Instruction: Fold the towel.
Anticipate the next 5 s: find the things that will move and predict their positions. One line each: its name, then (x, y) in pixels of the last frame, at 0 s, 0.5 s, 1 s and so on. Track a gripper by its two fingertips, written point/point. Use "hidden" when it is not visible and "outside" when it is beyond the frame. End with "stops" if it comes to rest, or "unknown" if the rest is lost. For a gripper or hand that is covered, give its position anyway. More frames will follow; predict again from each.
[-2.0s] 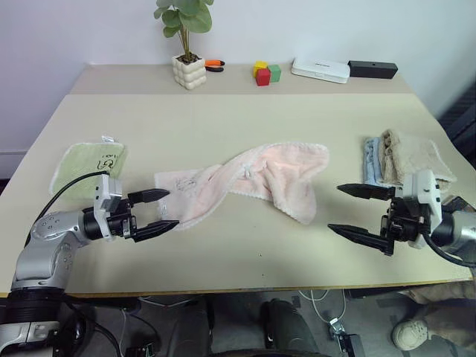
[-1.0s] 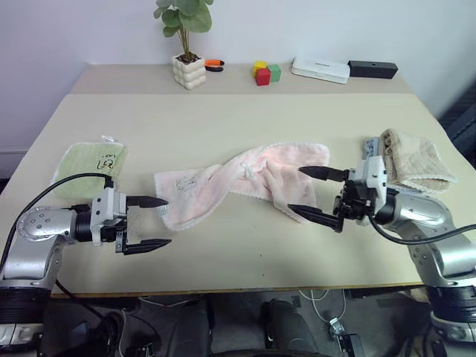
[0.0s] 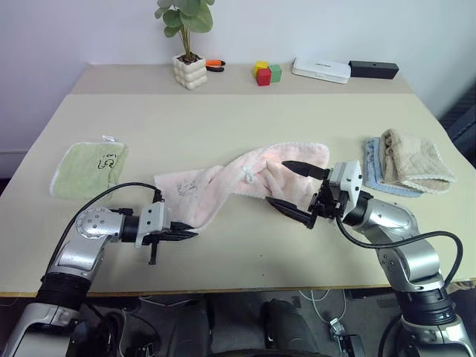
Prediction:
pink towel: (248, 181) (243, 183) (239, 185) (239, 184) (240, 182) (242, 166) (221, 80) (225, 161) (226, 171) (227, 180) (226, 195)
left gripper: (194, 228)/(199, 234) (187, 229)/(192, 235) (182, 235)/(188, 241) (181, 233)/(187, 239) (181, 226)/(187, 232) (155, 126)/(159, 129) (116, 38)/(120, 39) (132, 166)/(138, 170) (137, 184)/(143, 189) (138, 198)/(144, 203) (131, 218)/(136, 223)
right gripper: (281, 163)/(266, 198) (297, 148)/(279, 176) (313, 134)/(293, 154) (309, 136)/(294, 148) (302, 139)/(296, 144) (309, 118)/(305, 120) (335, 51)/(329, 54) (320, 155)/(317, 160) (318, 176)/(313, 195) (318, 196)/(311, 218) (325, 222)/(320, 236)

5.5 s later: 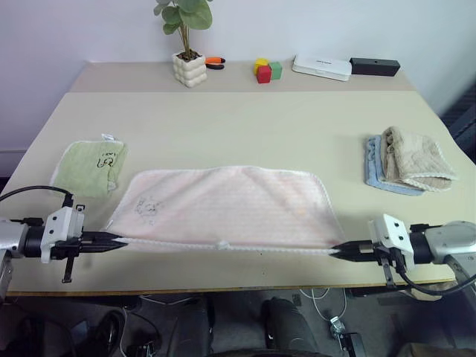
pink towel: (226, 210) (227, 205) (229, 193) stops
left gripper: (123, 237)/(129, 243) (132, 209)/(138, 215) (144, 170)/(148, 175) (145, 167)/(150, 172) (142, 159)/(154, 170) (138, 150)/(158, 169) (181, 138)/(184, 139) (194, 166)/(196, 167) (159, 169)/(162, 170) (168, 169)/(170, 171) (172, 168)/(174, 169)
right gripper: (332, 248)/(329, 254) (327, 217)/(325, 222) (321, 173)/(318, 178) (320, 164)/(318, 169) (323, 159)/(316, 173) (327, 154)/(314, 180) (292, 141)/(287, 144) (311, 160)/(307, 162) (331, 168)/(327, 170) (327, 170)/(319, 184) (336, 192)/(323, 219)

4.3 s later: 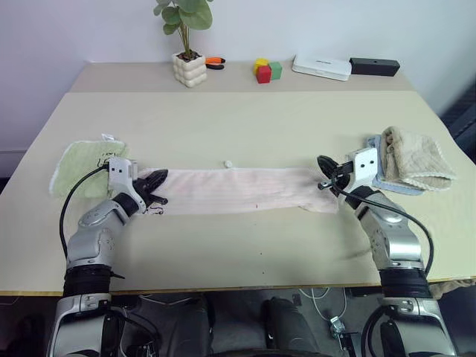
pink towel: (229, 191) (231, 191) (233, 191) (235, 192) (239, 193) (242, 193) stops
left gripper: (165, 170)/(168, 171) (171, 169)/(173, 170) (174, 166)/(176, 167) (174, 166)/(177, 167) (175, 167)/(177, 169) (175, 168)/(178, 170) (177, 165)/(179, 167) (193, 166)/(196, 168) (186, 169)/(189, 170) (171, 162)/(187, 169) (169, 155)/(191, 168)
right gripper: (321, 155)/(318, 158) (336, 191)/(321, 222) (335, 194)/(326, 213) (337, 196)/(332, 212) (340, 197)/(338, 214) (343, 199)/(344, 215) (376, 144)/(353, 178) (332, 163)/(322, 175) (333, 175)/(329, 177) (350, 168)/(347, 168) (349, 174)/(347, 166)

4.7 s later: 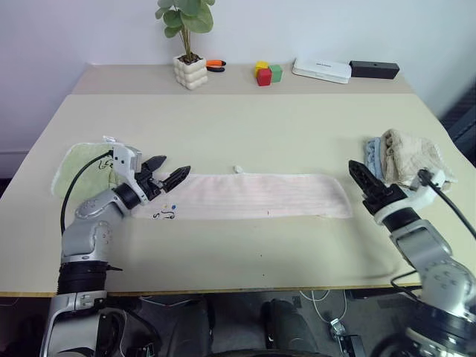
pink towel: (241, 196) (240, 196) (238, 196) (237, 195) (239, 195) (219, 194) (211, 194) stops
left gripper: (167, 156)/(190, 167) (171, 154)/(191, 170) (175, 153)/(191, 173) (175, 151)/(189, 174) (163, 149)/(177, 171) (155, 164)/(166, 187) (152, 172)/(166, 196) (147, 176)/(164, 199) (152, 171)/(168, 194) (157, 167)/(173, 190) (171, 160)/(188, 178)
right gripper: (353, 162)/(350, 160) (347, 182)/(345, 170) (341, 201)/(340, 181) (336, 209)/(334, 193) (334, 200)/(332, 196) (286, 178)/(283, 176) (246, 199)/(243, 202) (237, 206)/(233, 210) (236, 194)/(229, 210) (236, 182)/(225, 210) (248, 152)/(245, 156)

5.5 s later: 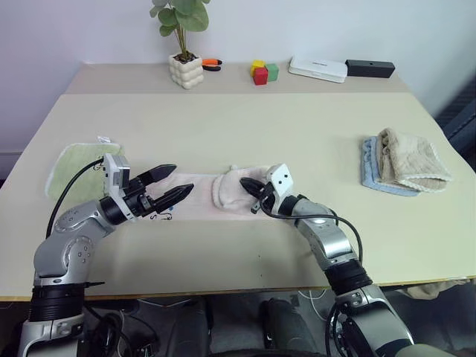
pink towel: (209, 195) (209, 195) (210, 195) (210, 195) (210, 195) (219, 193) (239, 188) (252, 188) (253, 190) stops
left gripper: (177, 165)/(194, 184) (173, 167)/(190, 182) (167, 184)/(179, 187) (155, 209)/(161, 199) (137, 221)/(139, 196) (163, 197)/(165, 190) (217, 177)/(221, 174) (268, 185)/(274, 189) (276, 190)/(287, 207) (245, 155)/(253, 158) (247, 162)/(250, 163)
right gripper: (242, 178)/(239, 180) (241, 174)/(233, 188) (249, 159)/(236, 192) (260, 158)/(251, 196) (267, 162)/(261, 203) (279, 168)/(273, 207) (305, 176)/(297, 213) (314, 165)/(301, 200) (322, 145)/(303, 177) (305, 134)/(292, 144) (279, 157)/(275, 159)

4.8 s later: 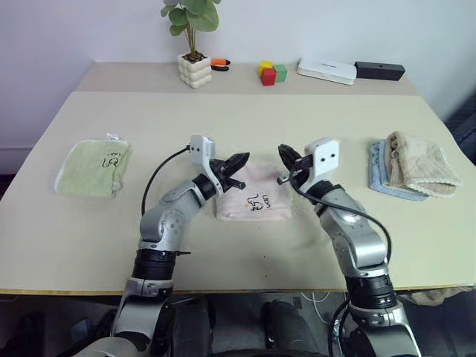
pink towel: (254, 191) (251, 193) (249, 192) (249, 192) (250, 192) (258, 191) (242, 176) (196, 140) (112, 116) (77, 115) (70, 143)
left gripper: (246, 153)/(250, 153) (248, 176)/(251, 177) (230, 147)/(241, 145) (219, 173)/(229, 162) (213, 205)/(221, 186) (231, 197)/(235, 193) (215, 179)/(219, 175) (180, 143)/(184, 137) (100, 111)/(102, 104) (65, 113)/(67, 106) (55, 153)/(57, 146)
right gripper: (283, 144)/(279, 147) (273, 176)/(270, 178) (305, 134)/(280, 149) (300, 134)/(273, 154) (289, 142)/(265, 166) (290, 141)/(266, 165) (292, 140)/(269, 164) (293, 141)/(269, 164) (292, 144)/(271, 168) (290, 144)/(268, 168) (288, 149)/(268, 175)

